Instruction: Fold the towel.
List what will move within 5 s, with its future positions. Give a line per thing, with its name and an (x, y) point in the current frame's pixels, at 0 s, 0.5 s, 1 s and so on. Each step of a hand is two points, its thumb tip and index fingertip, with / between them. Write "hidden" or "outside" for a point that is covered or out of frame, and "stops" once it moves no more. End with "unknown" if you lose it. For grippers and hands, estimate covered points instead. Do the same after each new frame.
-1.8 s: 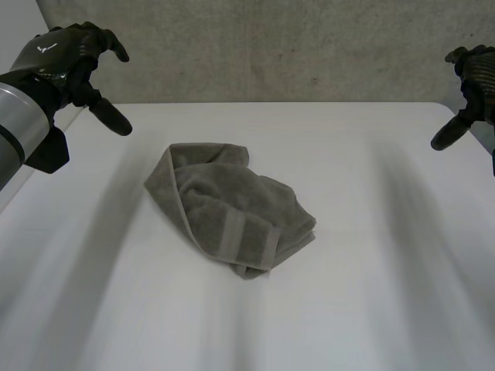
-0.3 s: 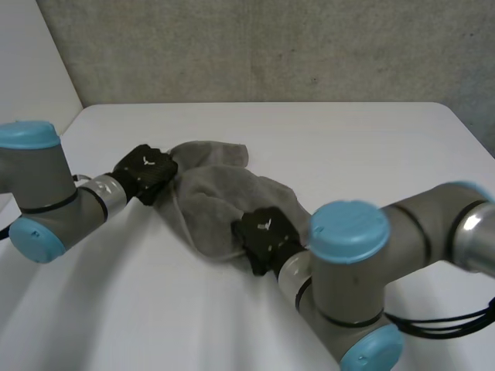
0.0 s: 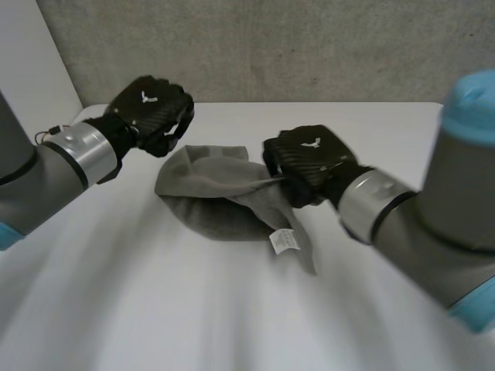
gray towel: (234, 199) (255, 228) (255, 228) (255, 217) (272, 213) (270, 249) (270, 257) (271, 258) (260, 160) (242, 134) (246, 186)
left robot hand: (170, 145)/(179, 134) (190, 201)/(202, 182) (192, 200)/(208, 177) (200, 182)/(209, 170) (207, 173)/(218, 158) (210, 196)/(232, 163) (241, 250)/(270, 233) (247, 257)/(264, 248) outside (200, 150)/(216, 135) (194, 175)/(214, 145)
right robot hand: (284, 184)/(273, 173) (352, 271)/(316, 224) (307, 291)/(284, 242) (293, 234)/(282, 209) (329, 179)/(316, 162) (327, 262)/(293, 198) (342, 301)/(305, 235) (341, 282)/(317, 248) (344, 127)/(333, 106) (330, 114)/(317, 93) (336, 199)/(320, 181)

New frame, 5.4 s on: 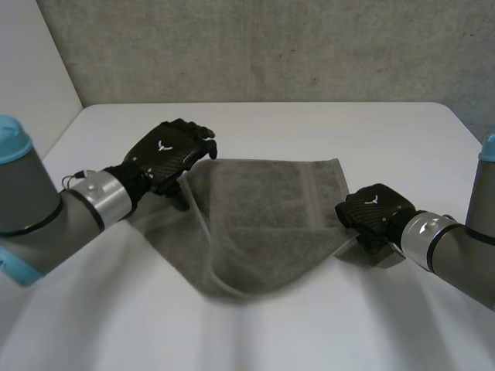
gray towel: (258, 221) (256, 223) (255, 223) (247, 233) (249, 234) (251, 192) (254, 169) (257, 153) (267, 192) (264, 184) (258, 189)
left robot hand: (186, 208)/(213, 157) (183, 197)/(203, 166) (178, 192)/(188, 182) (148, 215)/(160, 205) (138, 225)/(151, 212) (116, 116)/(125, 105) (124, 114)/(130, 103) (141, 145)/(144, 134) (107, 164)/(113, 152) (116, 157)/(120, 143) (125, 167)/(128, 130)
right robot hand: (359, 240)/(345, 223) (360, 243)/(346, 228) (360, 245)/(346, 230) (367, 245)/(351, 228) (374, 251)/(357, 233) (403, 155)/(386, 147) (390, 148)/(374, 139) (364, 170)/(350, 155) (417, 166)/(404, 155) (394, 158)/(380, 139) (379, 165)/(360, 120)

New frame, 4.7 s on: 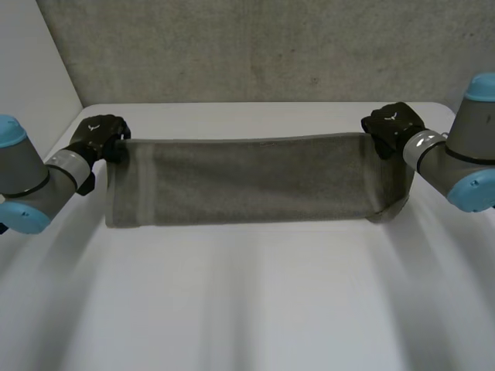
gray towel: (260, 180) (258, 192) (258, 192) (275, 192) (346, 186) (289, 201) stops
left robot hand: (124, 152)/(128, 138) (126, 175)/(129, 129) (127, 188)/(132, 137) (128, 193)/(135, 143) (126, 199)/(132, 148) (135, 203)/(143, 151) (179, 204)/(192, 149) (225, 211)/(242, 162) (271, 218)/(291, 175) (299, 221)/(318, 186) (249, 210)/(260, 190)
right robot hand: (381, 154)/(367, 131) (378, 178)/(358, 129) (373, 224)/(357, 196) (398, 205)/(391, 191) (441, 93)/(427, 76) (267, 224)/(248, 197) (360, 256)/(326, 195) (370, 251)/(339, 188) (381, 245)/(353, 180) (389, 242)/(363, 176) (388, 248)/(361, 182)

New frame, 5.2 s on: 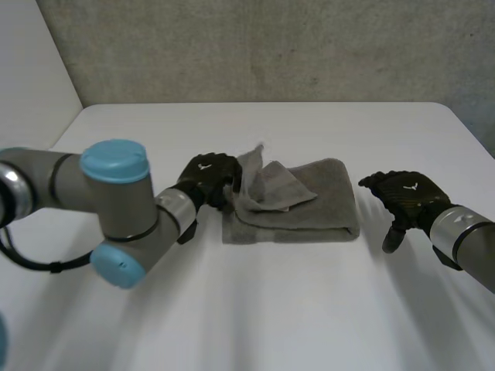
gray towel: (290, 200) (288, 199) (287, 199) (286, 202) (283, 203) (283, 203) (278, 203) (276, 203) (277, 203) (281, 207) (288, 216)
left robot hand: (229, 206)/(236, 191) (252, 215)/(257, 176) (256, 225)/(277, 203) (240, 222)/(251, 202) (227, 222)/(233, 197) (242, 206)/(249, 188) (220, 214)/(221, 199) (201, 217)/(198, 192) (195, 208)/(194, 169) (188, 199)/(188, 151) (181, 189)/(181, 138)
right robot hand: (387, 250)/(360, 184) (358, 257)/(326, 189) (356, 262)/(322, 194) (355, 267)/(320, 200) (355, 273)/(318, 209) (356, 273)/(319, 209) (355, 271)/(318, 206) (353, 258)/(323, 206) (350, 239)/(332, 208) (325, 230)/(313, 210) (267, 236)/(251, 213)

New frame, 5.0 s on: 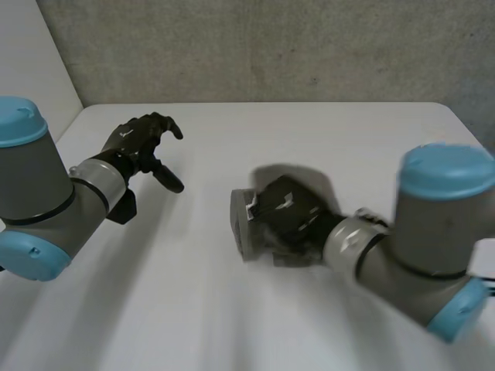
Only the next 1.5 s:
left robot hand: (181, 189)/(181, 138) (216, 190)/(217, 138) (272, 245)/(277, 193) (261, 200)/(268, 141)
right robot hand: (267, 236)/(251, 213) (314, 243)/(284, 175) (330, 236)/(308, 171) (339, 199)/(319, 128)

